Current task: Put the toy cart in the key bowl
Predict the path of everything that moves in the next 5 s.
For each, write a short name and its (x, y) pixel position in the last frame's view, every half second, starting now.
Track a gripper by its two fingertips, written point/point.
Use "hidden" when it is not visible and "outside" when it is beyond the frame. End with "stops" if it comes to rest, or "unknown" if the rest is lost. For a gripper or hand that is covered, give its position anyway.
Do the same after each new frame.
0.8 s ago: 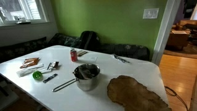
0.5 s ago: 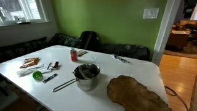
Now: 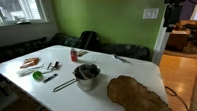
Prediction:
gripper: (165, 27)/(168, 32) (156, 37)/(160, 42) (146, 36)/(153, 43) (140, 46)/(144, 52) (138, 48)/(141, 54) (116, 51)/(114, 57) (105, 53)/(102, 58) (105, 57)/(102, 63) (100, 58)/(97, 63) (99, 62)/(96, 67) (96, 63)/(94, 68)

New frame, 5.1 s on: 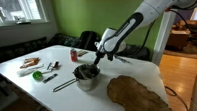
red toy cart: hidden hidden (88, 66) (86, 60) (95, 48) (106, 50) (112, 51) (113, 53) (118, 59) (114, 64) (122, 71)
gripper: (96, 64)/(93, 69) (94, 67)/(93, 69) (90, 66)/(90, 66) (88, 58)/(87, 58) (97, 47)/(97, 47) (113, 49)/(113, 49) (114, 50)/(114, 50) (114, 53)/(113, 53) (124, 56)/(124, 56) (115, 63)/(115, 63) (125, 68)/(124, 68)

